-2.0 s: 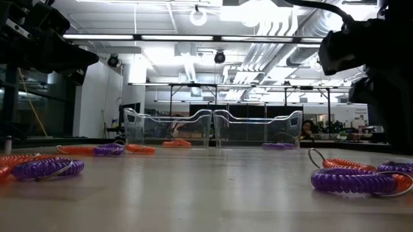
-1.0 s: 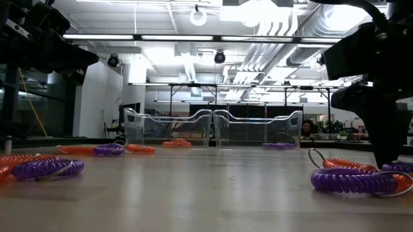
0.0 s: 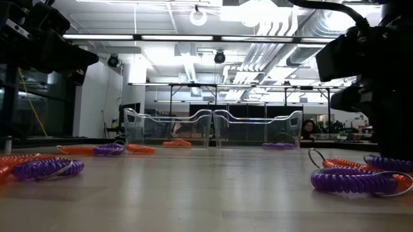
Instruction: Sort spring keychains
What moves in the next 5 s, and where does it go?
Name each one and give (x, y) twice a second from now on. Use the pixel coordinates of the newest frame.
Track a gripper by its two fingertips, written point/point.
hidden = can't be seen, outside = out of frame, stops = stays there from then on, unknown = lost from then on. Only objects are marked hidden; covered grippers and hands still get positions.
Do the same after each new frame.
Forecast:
purple spring keychain: (394, 164) (354, 126) (315, 95) (279, 89) (260, 96) (265, 122) (264, 138) (261, 142) stops
robot's right gripper: (410, 187)/(407, 187) (371, 133)/(371, 133) (308, 104)/(308, 104) (259, 85)/(259, 85) (267, 100)/(268, 100) (267, 116)/(271, 117) (264, 114)/(272, 115) (254, 89)/(260, 92) (288, 73)/(281, 79) (373, 81)/(340, 86) (407, 138)/(360, 133)

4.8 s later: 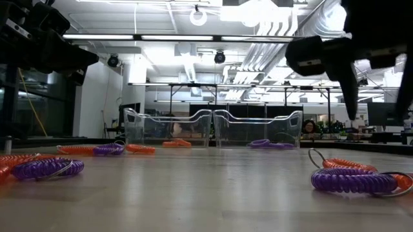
orange spring keychain: (349, 166) (352, 167) (356, 167) (359, 167) (361, 167) (327, 146) (282, 118) (221, 85) (188, 90) (181, 110) (184, 133)
robot's right gripper: (399, 118)/(357, 118) (404, 161)/(357, 153) (409, 183)/(360, 174) (410, 183)/(376, 180) (395, 183)/(391, 182) (364, 154)/(363, 154) (294, 111)/(294, 111) (218, 74)/(218, 74) (185, 84)/(185, 84) (181, 100)/(182, 100) (180, 100)/(186, 101)

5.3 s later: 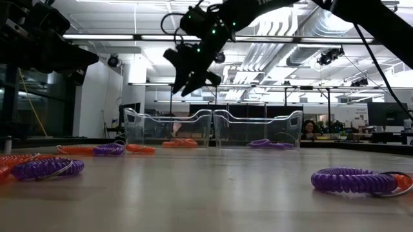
purple spring keychain: (355, 180) (355, 180) (355, 180) (355, 180) (355, 180) (355, 180) (354, 180) (353, 180) (327, 155) (301, 130) (261, 96)
robot's right gripper: (175, 92)/(183, 94) (190, 76)/(191, 81) (235, 74)/(229, 81) (319, 97)/(295, 105) (338, 127)/(305, 131) (355, 159)/(316, 158) (350, 181)/(313, 176) (358, 203)/(326, 196) (350, 202)/(347, 201) (316, 157)/(315, 157) (260, 97)/(260, 97)

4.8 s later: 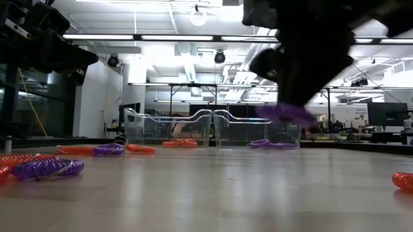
purple spring keychain: (286, 115) (242, 82) (236, 78) (252, 93) (270, 112) (273, 133) (277, 144) stops
robot's right gripper: (283, 118)/(283, 118) (243, 82)/(243, 82) (240, 79)/(240, 79) (260, 93)/(260, 93) (273, 110)/(274, 110) (270, 112)/(279, 113) (253, 93)/(260, 96) (273, 77)/(275, 85) (346, 63)/(335, 76) outside/(407, 118) outside

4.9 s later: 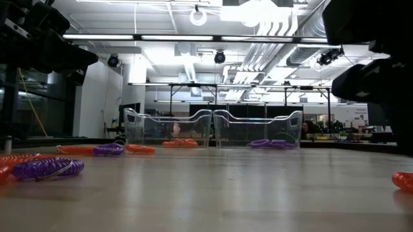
orange spring keychain: (410, 182) (410, 182) (408, 181) (405, 180) (401, 180) (347, 155) (259, 114) (203, 86) (196, 78) (191, 78) (189, 90)
robot's right gripper: outside outside/(405, 179) outside/(399, 188) outside/(402, 204) (412, 207)/(409, 206) (333, 159)/(333, 159) (244, 108)/(244, 108) (192, 73)/(192, 73) (186, 66)/(186, 66) (200, 73)/(200, 73) (192, 87)/(192, 87)

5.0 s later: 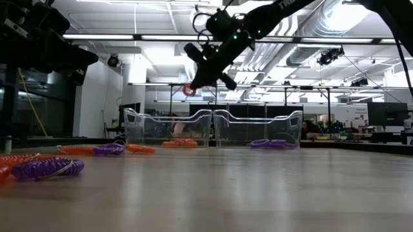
orange spring keychain: (189, 90) (188, 91) (186, 93) (184, 124) (183, 139) stops
robot's right gripper: (192, 87)/(192, 87) (190, 93)/(190, 93) (189, 92)/(190, 92) (187, 90)/(194, 95) (183, 72)/(186, 75) (206, 60)/(206, 61) (274, 64)/(274, 64) (322, 63)/(322, 63) (333, 53)/(333, 53) (331, 60)/(331, 60) (332, 53)/(332, 53)

